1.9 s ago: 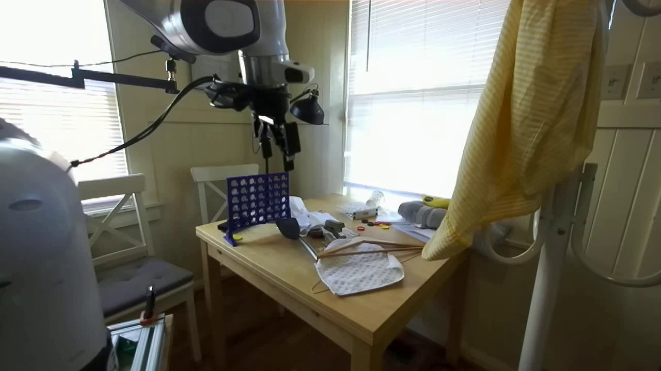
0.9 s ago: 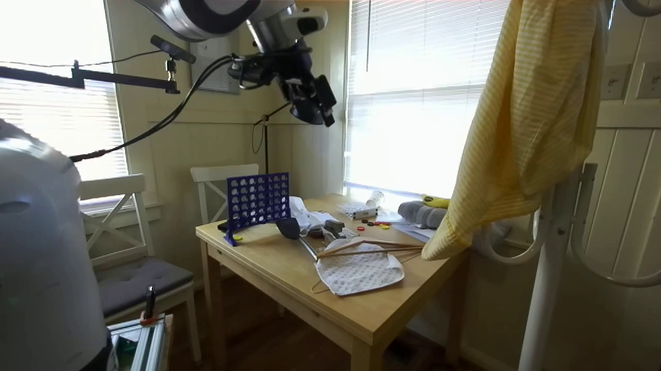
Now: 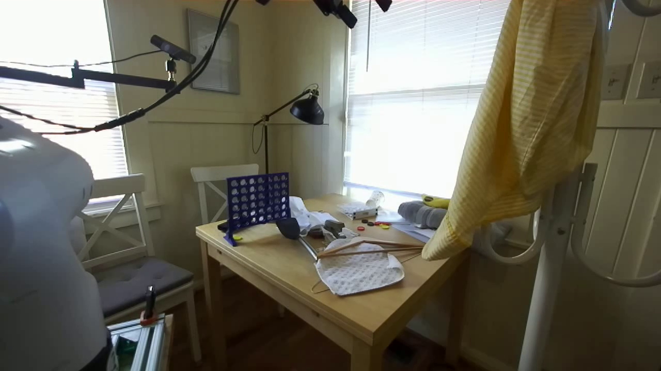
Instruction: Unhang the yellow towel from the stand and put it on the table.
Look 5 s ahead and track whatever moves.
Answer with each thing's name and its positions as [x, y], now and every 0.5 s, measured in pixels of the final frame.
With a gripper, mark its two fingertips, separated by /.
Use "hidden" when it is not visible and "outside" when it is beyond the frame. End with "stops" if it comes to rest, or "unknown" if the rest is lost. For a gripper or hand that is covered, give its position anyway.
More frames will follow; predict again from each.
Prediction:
gripper: [389, 7]/[357, 24] [389, 7]/[357, 24] outside/[362, 17] outside outside outside outside outside outside outside outside

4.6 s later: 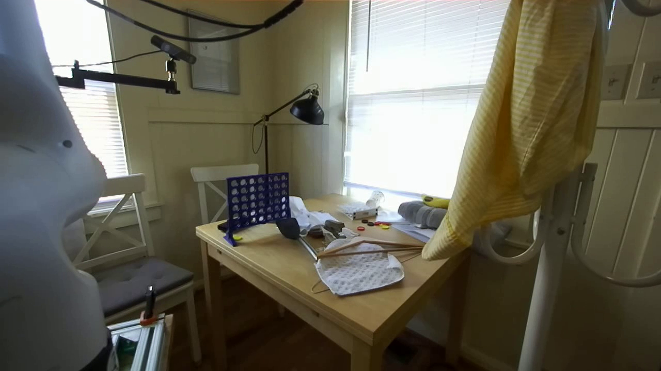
yellow striped towel: [531, 108] [531, 108] [531, 108] [531, 108] [531, 108] [531, 108] [534, 97] [539, 81] [491, 60] [419, 39] [398, 71]
gripper: outside outside outside outside outside outside outside outside outside outside [404, 4]/[402, 4]

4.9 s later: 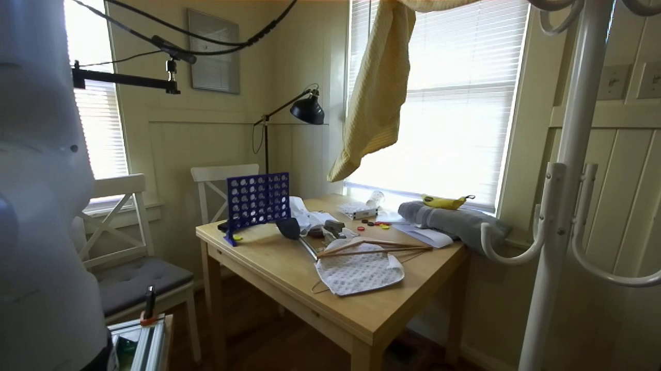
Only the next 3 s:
yellow striped towel: [395, 60] [407, 102] [430, 141] [447, 151] [425, 184] [399, 217] [380, 244]
gripper: outside [398, 44]/[396, 42] [435, 81]/[433, 80] [446, 85]/[443, 85] [431, 102]/[429, 102] [377, 156]/[375, 156] [375, 172]/[372, 171]

